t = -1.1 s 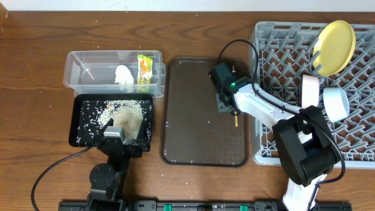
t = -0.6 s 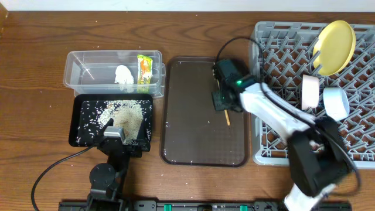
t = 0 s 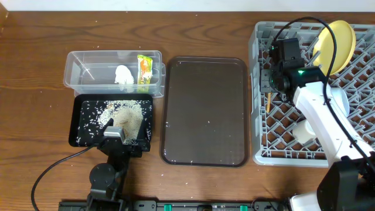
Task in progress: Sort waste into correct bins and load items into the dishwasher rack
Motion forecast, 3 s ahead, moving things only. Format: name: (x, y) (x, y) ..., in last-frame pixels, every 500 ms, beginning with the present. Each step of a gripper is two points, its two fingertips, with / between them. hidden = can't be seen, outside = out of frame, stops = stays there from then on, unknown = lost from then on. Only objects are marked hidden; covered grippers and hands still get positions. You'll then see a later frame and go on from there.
robot's right gripper: (269, 81)/(275, 81) (228, 87)/(256, 78) (223, 132)/(249, 111) (257, 124)/(291, 105) (260, 136)/(291, 123) (256, 131)/(285, 117) (255, 131)/(285, 117)

